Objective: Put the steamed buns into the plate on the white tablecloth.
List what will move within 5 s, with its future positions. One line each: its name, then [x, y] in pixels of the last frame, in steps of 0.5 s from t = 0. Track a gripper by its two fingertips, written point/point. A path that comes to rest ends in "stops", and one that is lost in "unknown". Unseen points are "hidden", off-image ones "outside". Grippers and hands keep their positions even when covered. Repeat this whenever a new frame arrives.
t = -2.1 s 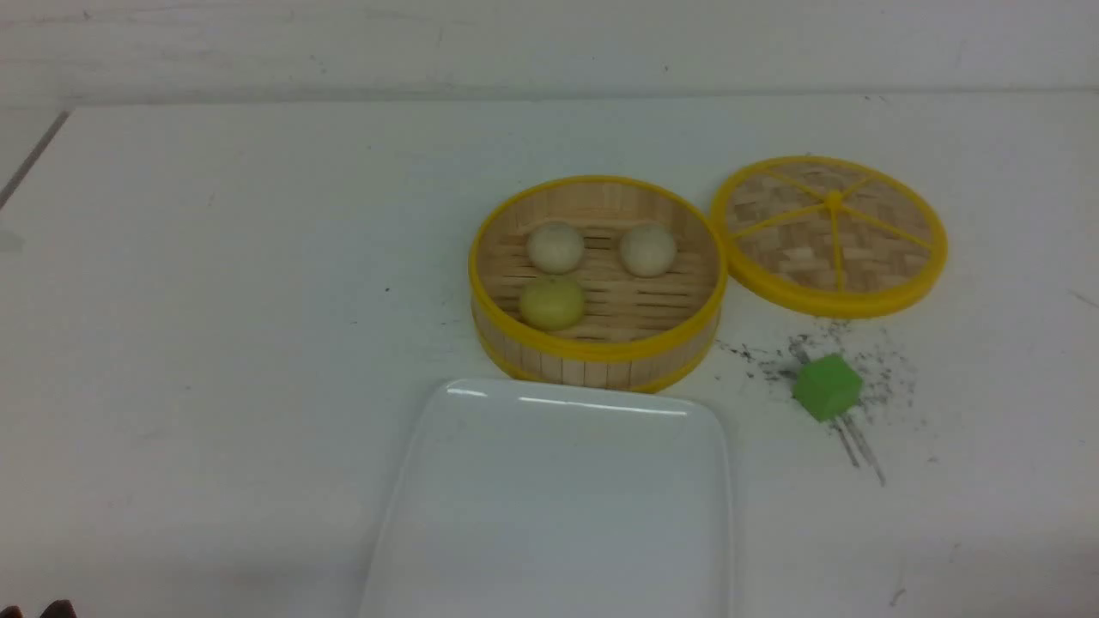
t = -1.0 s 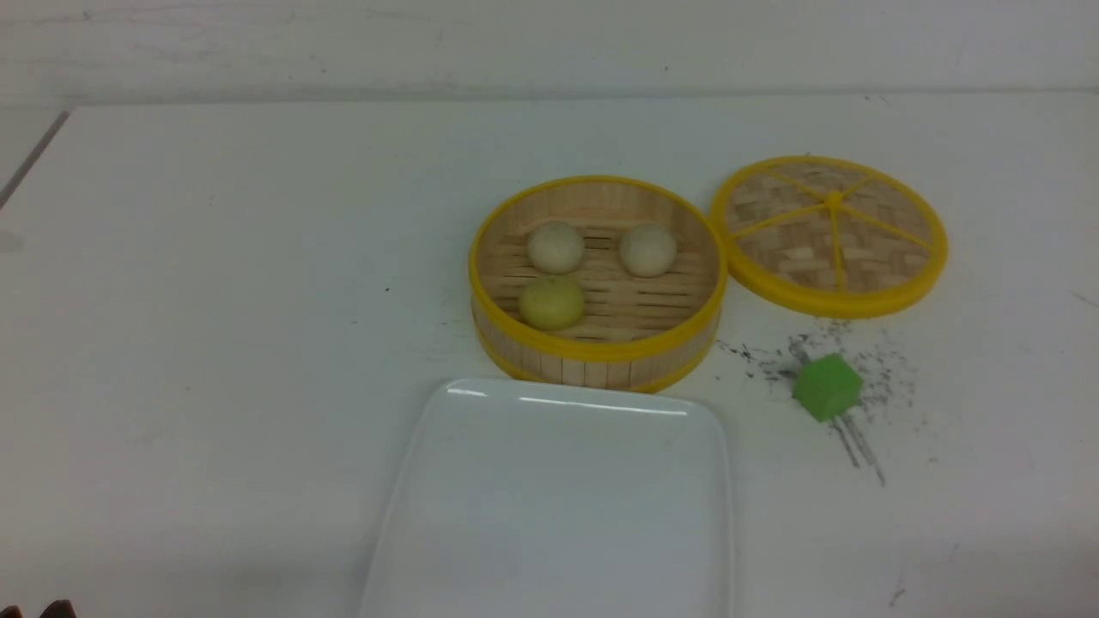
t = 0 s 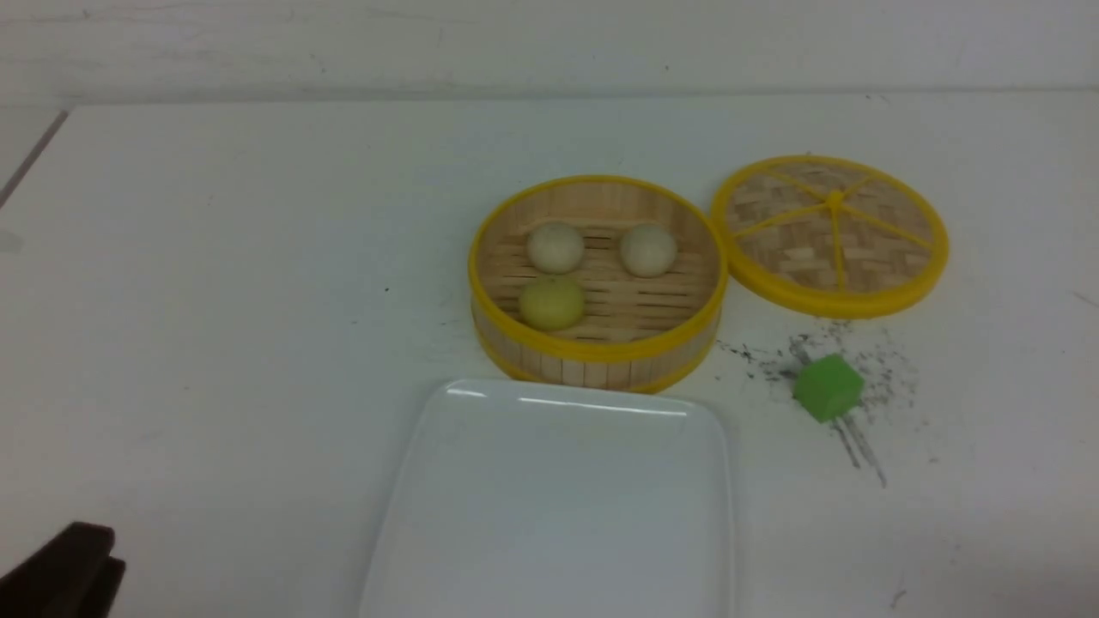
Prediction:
white steamed bun: [647, 251] [647, 251] [647, 251] [647, 251] [652, 266] [662, 303] [672, 340] [644, 506] [625, 537] [630, 527] [630, 527]
robot's left gripper: [102, 566]/[91, 538] [137, 512]/[137, 512] outside outside outside outside outside [224, 614]/[249, 601] [241, 535]/[269, 518] [288, 352]/[320, 337] [500, 296]/[536, 291]
robot's right gripper: outside outside [934, 497]/[937, 498] [744, 344]/[755, 342] [641, 235]/[688, 215] [628, 256]/[652, 245] [691, 182]/[695, 181] [631, 488]/[650, 478] [660, 428]/[696, 405] outside outside

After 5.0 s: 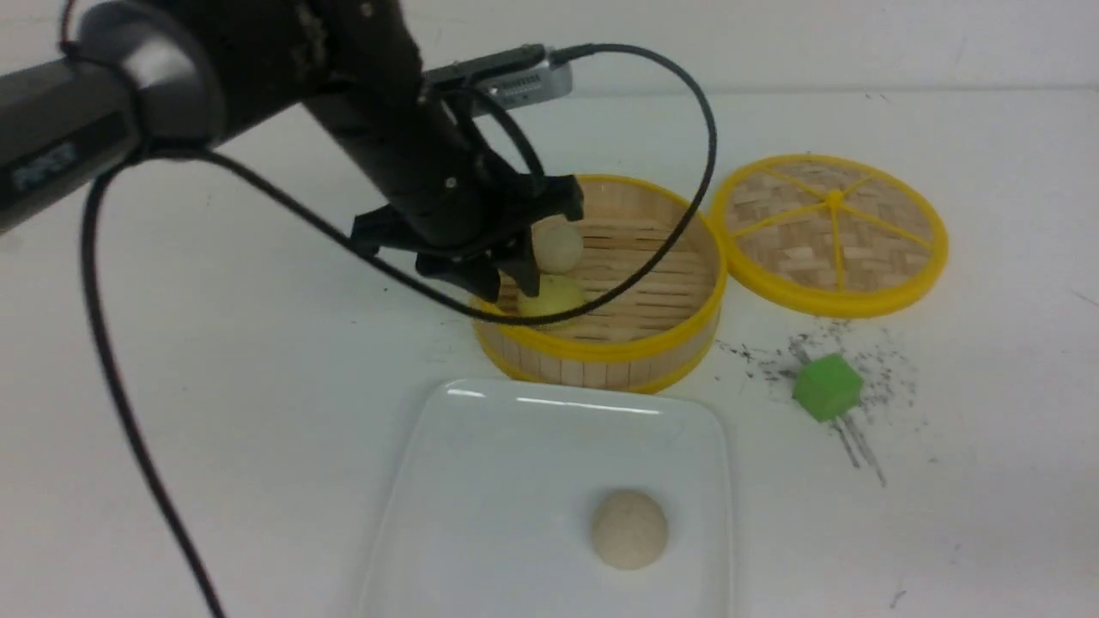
yellow steamed bun: [551, 302] [551, 302] [545, 275] [512, 137] [479, 472] [522, 531] [517, 524] stops
white steamed bun: [555, 247] hidden hidden [555, 247] [555, 247] [555, 247] [555, 247] [555, 192] [553, 84] [536, 370] [542, 434]
robot's left gripper: [500, 296]/[536, 291] [535, 280]/[577, 283] [554, 275]/[556, 276] [498, 137]/[501, 137] [476, 470]/[485, 470] [483, 338]/[543, 340] [542, 198]/[594, 193] [550, 251]/[571, 250] [537, 13]/[541, 13] [532, 411]/[537, 412] [536, 424]/[542, 425]

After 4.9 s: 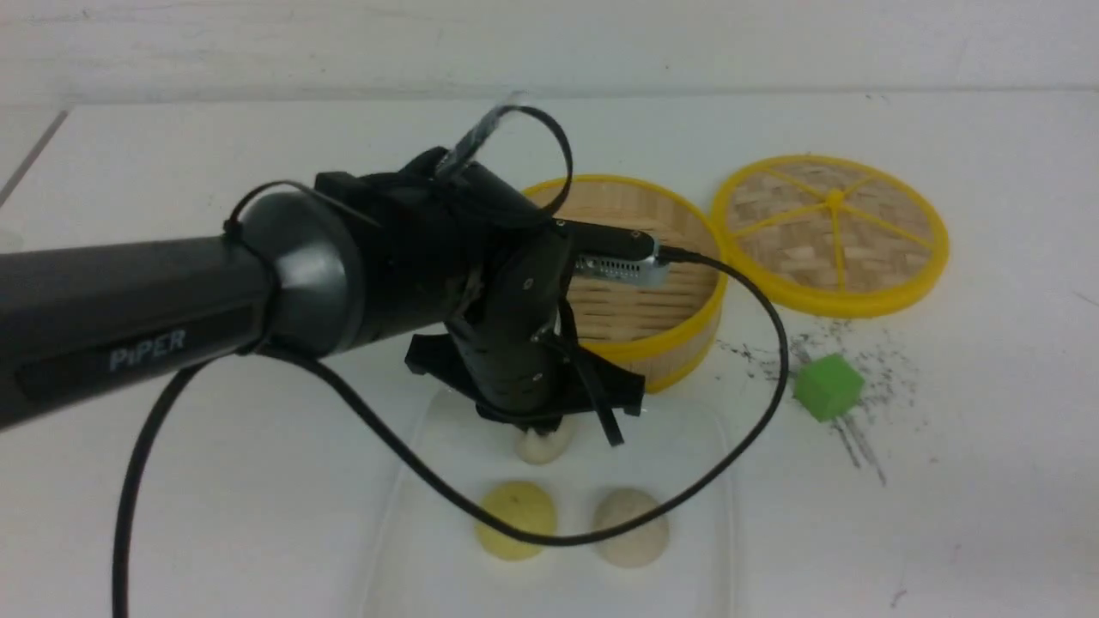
white steamed bun: [543, 429] [541, 452] stops
robot's left gripper: [541, 419]/[546, 420] [525, 440]/[554, 445] [471, 261]/[531, 270] [439, 270]/[439, 270] [438, 272]/[439, 272] [439, 272]/[439, 272] [438, 273]/[440, 273] [432, 270]/[437, 271] [412, 258]/[417, 260] [228, 135]/[236, 137] [17, 426]/[20, 426]

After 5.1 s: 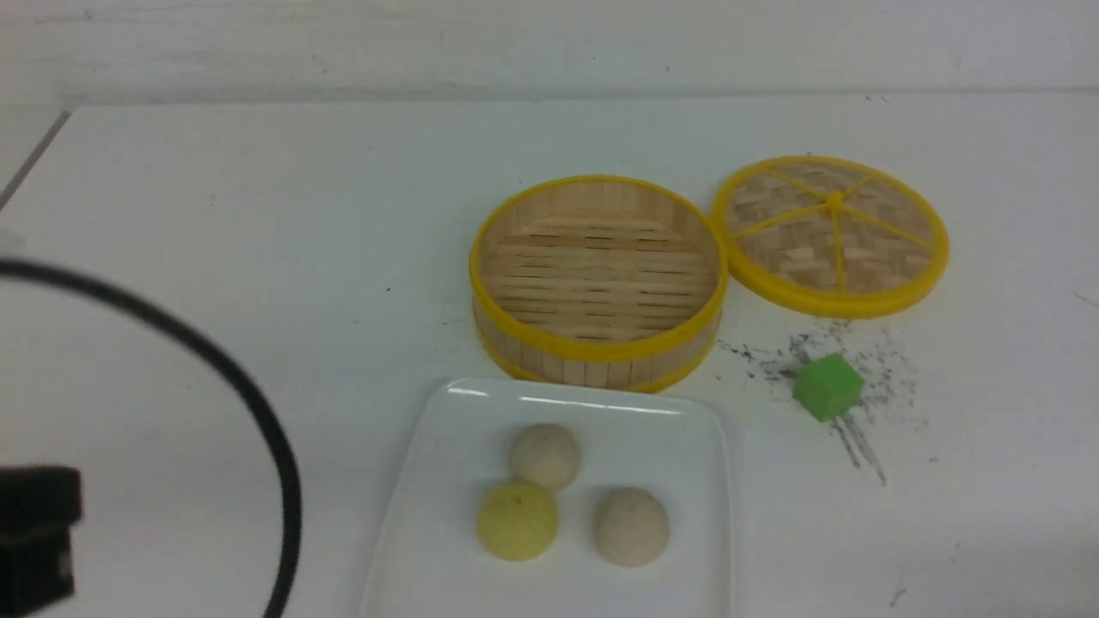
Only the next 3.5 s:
robot's left gripper: [53, 482]/[56, 482] [227, 412]/[229, 413] [221, 419]/[226, 419] [135, 429]/[144, 432] [54, 600]/[66, 599] outside stops

